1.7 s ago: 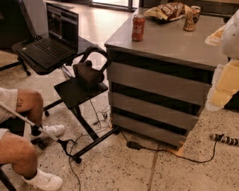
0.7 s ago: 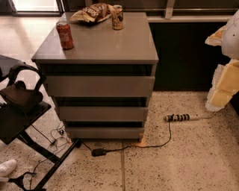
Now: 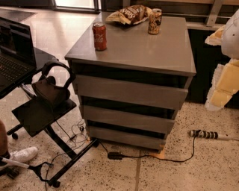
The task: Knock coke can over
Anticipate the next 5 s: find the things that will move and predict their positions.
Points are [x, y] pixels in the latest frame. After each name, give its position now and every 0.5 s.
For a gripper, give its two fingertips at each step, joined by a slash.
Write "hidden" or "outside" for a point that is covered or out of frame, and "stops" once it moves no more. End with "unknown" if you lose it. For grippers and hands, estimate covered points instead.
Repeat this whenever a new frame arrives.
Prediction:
red coke can: [100, 36] [99, 43] [98, 52] [81, 64] [81, 72] [82, 76] [64, 83] [62, 88] stops
robot gripper: [210, 107]/[206, 41] [210, 107]/[206, 41] [210, 107]/[206, 41] [210, 107]/[206, 41] [210, 107]/[206, 41] [210, 107]/[206, 41] [210, 107]/[206, 41] [208, 108]/[204, 41] [193, 112]/[191, 47] [170, 117]/[172, 54] [143, 114]/[152, 59]

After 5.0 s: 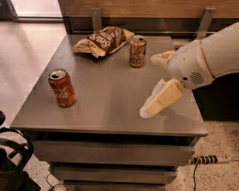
robot gripper: [143, 114]/[152, 59] [134, 111]/[145, 59] [120, 110]/[134, 59] [105, 110]/[121, 60] [89, 107]/[107, 58] [81, 106]/[98, 58] [72, 108]/[90, 61] [65, 110]/[83, 63] [58, 110]/[77, 65] [55, 105]/[71, 69] [53, 99]/[66, 73]

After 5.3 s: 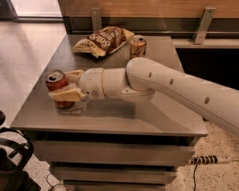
red coke can: [60, 89] [58, 90] [58, 90] [59, 87] [63, 81] [70, 76] [77, 72] [80, 74] [83, 79] [84, 86] [84, 91]
robot gripper: [51, 95]/[62, 75] [49, 96]/[61, 76] [49, 96]/[60, 76] [50, 93]/[61, 74] [54, 87]/[65, 69] [61, 82]/[70, 63] [68, 79]/[76, 61] [71, 81]/[79, 64] [74, 86]/[80, 69] [75, 94]/[81, 77] [77, 101]/[82, 83]

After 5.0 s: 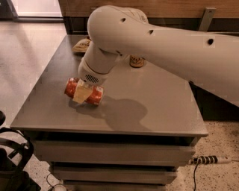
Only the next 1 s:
red coke can: [84, 91] [81, 95] [80, 95]
robot gripper: [77, 101]/[82, 83] [75, 105]/[79, 86] [73, 106]/[77, 87]

